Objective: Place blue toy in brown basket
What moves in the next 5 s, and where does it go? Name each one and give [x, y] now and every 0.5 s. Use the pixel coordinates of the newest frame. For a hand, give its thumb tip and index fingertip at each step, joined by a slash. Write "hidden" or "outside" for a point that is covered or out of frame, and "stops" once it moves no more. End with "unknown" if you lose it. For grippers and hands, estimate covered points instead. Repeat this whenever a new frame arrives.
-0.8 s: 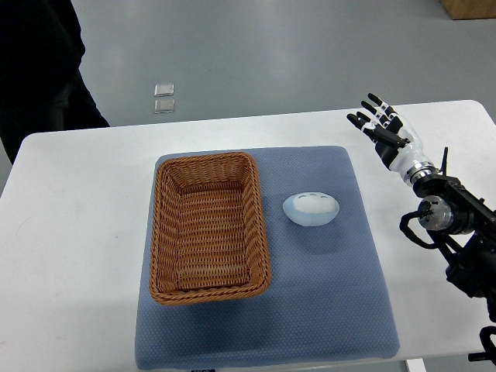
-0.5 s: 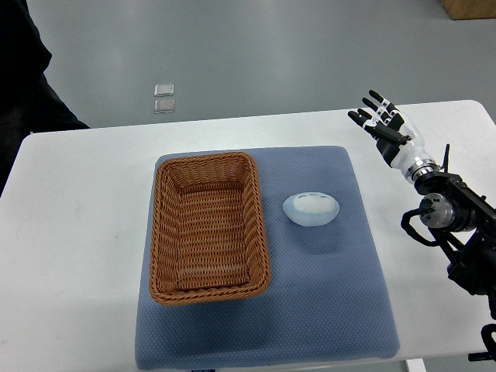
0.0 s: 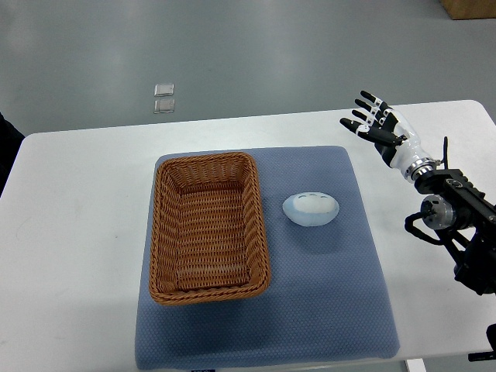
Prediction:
blue plush toy: [311, 209] [311, 209] [311, 209] [311, 209] [311, 210] [314, 204] [290, 169] [236, 166] [209, 204] [211, 231] [216, 237]
five-fingered robot hand: [342, 121]/[353, 112] [334, 143]/[330, 116] [326, 166]/[306, 120] [321, 214]/[285, 167] [322, 230]/[284, 192] [321, 219]/[296, 191] [292, 180]/[276, 153] [240, 179]/[220, 151] [225, 184]/[191, 144] [273, 130]/[266, 81] [318, 119]/[330, 99]

